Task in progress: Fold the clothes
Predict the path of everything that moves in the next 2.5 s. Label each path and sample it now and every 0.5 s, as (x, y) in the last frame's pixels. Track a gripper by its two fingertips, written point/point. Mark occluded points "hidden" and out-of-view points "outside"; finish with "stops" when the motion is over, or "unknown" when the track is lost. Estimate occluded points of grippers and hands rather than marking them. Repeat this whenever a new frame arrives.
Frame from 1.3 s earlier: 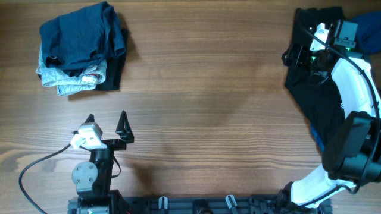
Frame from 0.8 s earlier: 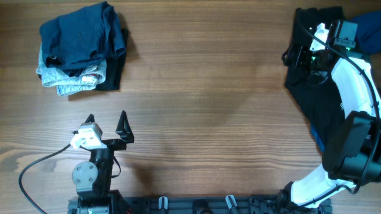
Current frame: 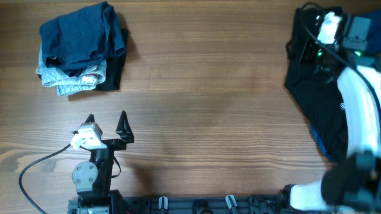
robot's right gripper: (289, 42)/(317, 48) (309, 50)/(355, 44) (267, 105)/(305, 93) (259, 114)/(292, 103) (257, 116)/(289, 106) (257, 116)/(289, 106)

